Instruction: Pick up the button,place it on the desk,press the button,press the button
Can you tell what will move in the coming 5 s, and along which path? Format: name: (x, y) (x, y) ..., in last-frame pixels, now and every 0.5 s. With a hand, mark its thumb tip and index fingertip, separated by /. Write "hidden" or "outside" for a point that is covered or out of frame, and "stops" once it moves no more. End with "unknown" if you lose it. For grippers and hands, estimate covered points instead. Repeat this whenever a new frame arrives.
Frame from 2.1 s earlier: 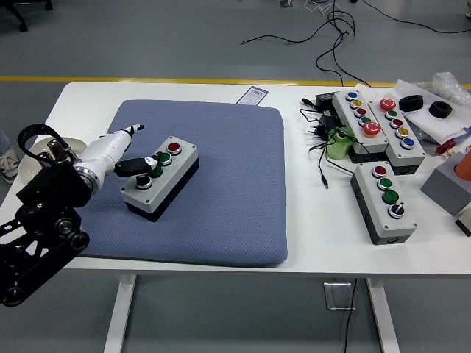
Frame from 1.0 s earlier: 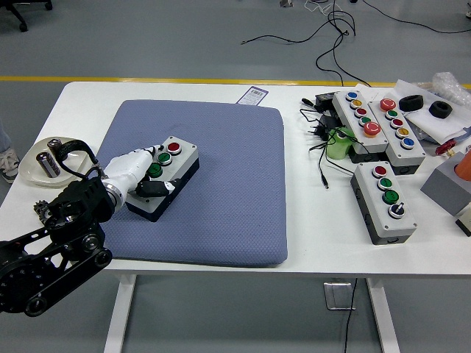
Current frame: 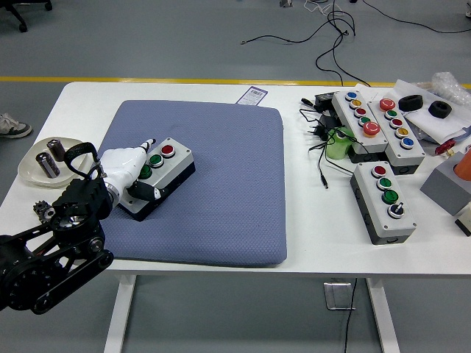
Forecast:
grey button box: (154, 179) (149, 176) (149, 174) (149, 175) (158, 179) (182, 182) (195, 185) (200, 193) (196, 199) stops
white and black robot hand: (166, 191)/(154, 140) (160, 190)/(149, 143) (160, 188)/(148, 142) (159, 189)/(147, 144) (166, 195)/(159, 149) (184, 200)/(192, 152) (192, 206)/(212, 157) (195, 214)/(219, 166) (194, 219)/(215, 173) (197, 216)/(214, 165) (200, 207)/(208, 149)

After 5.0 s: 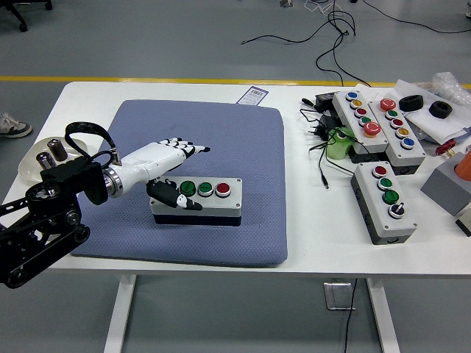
white and black robot hand: (200, 207)/(208, 149) (201, 199)/(205, 143) (206, 176)/(205, 117) (209, 152)/(195, 112) (213, 170)/(199, 148) (214, 197)/(204, 179) (217, 210)/(206, 187) (216, 210)/(207, 188) (220, 202)/(210, 183) (234, 207)/(222, 187) (230, 208)/(220, 188)

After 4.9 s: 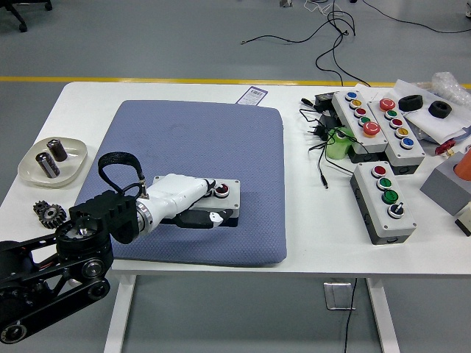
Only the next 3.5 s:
white and black robot hand: (231, 212)/(221, 190) (222, 174)/(211, 155) (181, 68)/(176, 47) (121, 51)/(119, 46) (124, 63)/(118, 61) (124, 59)/(118, 58) (122, 56)/(115, 55) (121, 52)/(114, 51)

